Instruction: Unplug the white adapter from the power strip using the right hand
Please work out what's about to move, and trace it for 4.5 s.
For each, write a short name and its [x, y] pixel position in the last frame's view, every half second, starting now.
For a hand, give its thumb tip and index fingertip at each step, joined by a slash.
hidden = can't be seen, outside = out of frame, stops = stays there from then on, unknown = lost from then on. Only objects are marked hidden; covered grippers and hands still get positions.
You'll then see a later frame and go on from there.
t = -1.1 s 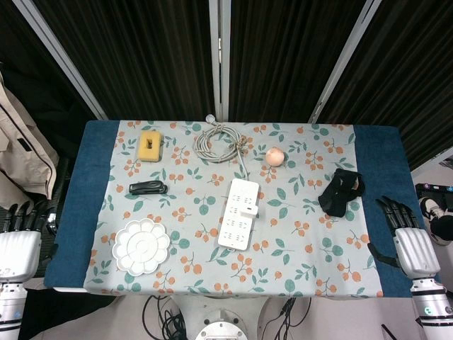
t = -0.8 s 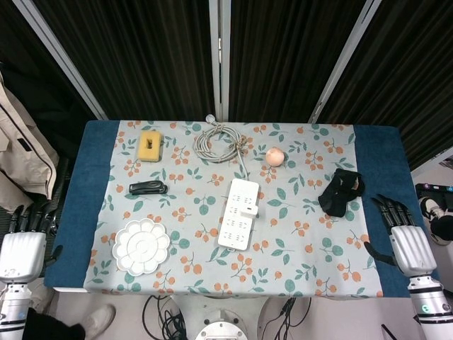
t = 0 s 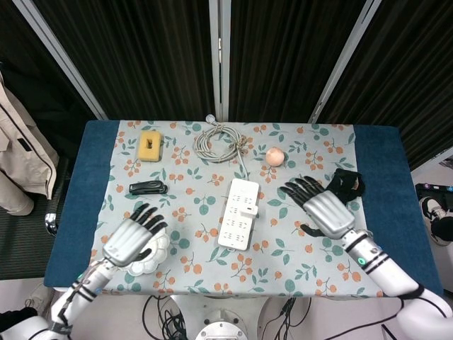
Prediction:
white adapter: [249, 210] [249, 210] hidden hidden [249, 211] [254, 211] [264, 208] [279, 203] [292, 206] [297, 208]
left hand: [151, 250]/[167, 225] [200, 254]/[224, 232] [210, 258]/[233, 236] [213, 258]/[236, 235] [214, 258]/[236, 235] [214, 257]/[235, 234] [212, 254]/[233, 231] [209, 249]/[230, 224] [157, 223]/[168, 193] [80, 228]/[74, 192]
right hand: [301, 226]/[280, 188] [260, 225]/[232, 197] [251, 222]/[225, 198] [251, 219]/[229, 198] [250, 219]/[239, 209] [254, 218]/[244, 209] [264, 214]/[256, 207] [278, 209]/[271, 203] [293, 206]/[284, 181] [340, 219]/[340, 180]

